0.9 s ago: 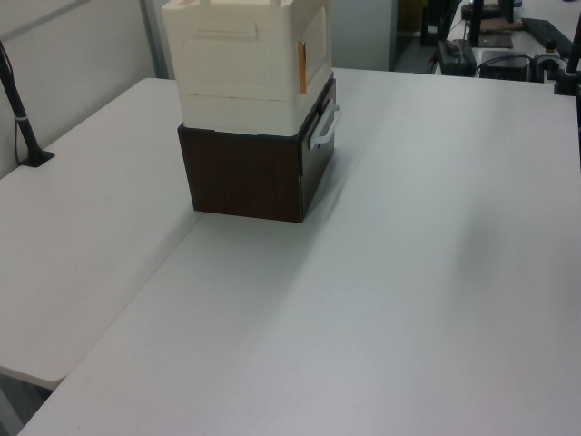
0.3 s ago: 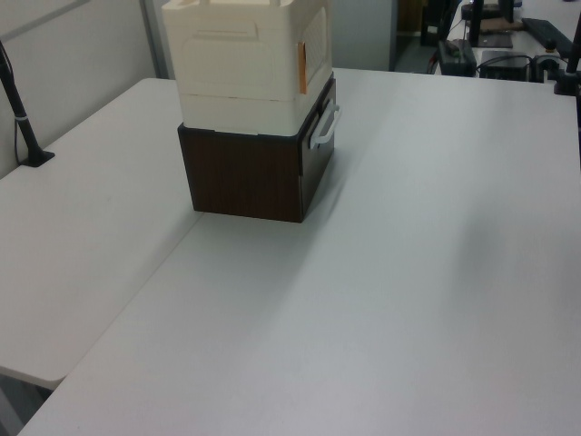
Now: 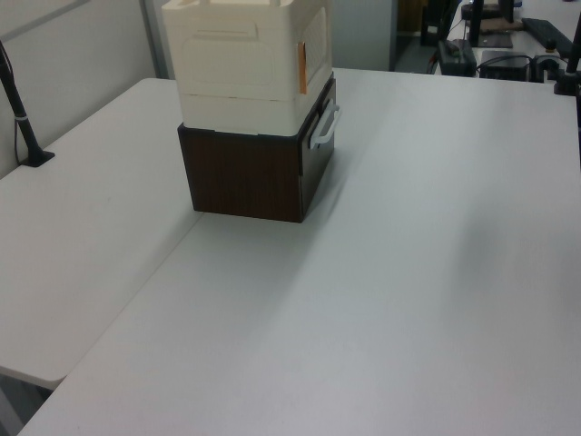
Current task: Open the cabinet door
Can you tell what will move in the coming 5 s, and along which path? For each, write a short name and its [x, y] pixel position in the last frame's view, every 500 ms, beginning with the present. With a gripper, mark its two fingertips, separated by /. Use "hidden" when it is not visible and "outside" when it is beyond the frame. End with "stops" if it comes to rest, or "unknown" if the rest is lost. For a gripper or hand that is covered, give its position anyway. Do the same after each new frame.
cream cabinet door with orange handle: [313, 48] [313, 48] [313, 48] [313, 48] [313, 48] [313, 48] [313, 48] [313, 48] [323, 48] [346, 45] [375, 36]
gripper: [442, 36]/[431, 48] [440, 36]/[432, 48] [419, 38]/[421, 53] [363, 40]/[361, 48] [330, 44]/[329, 48] [312, 53]/[310, 57] [303, 56]/[300, 60] [301, 58]/[299, 60] [322, 58]/[322, 60] [364, 53]/[363, 56] [436, 28]/[431, 34]

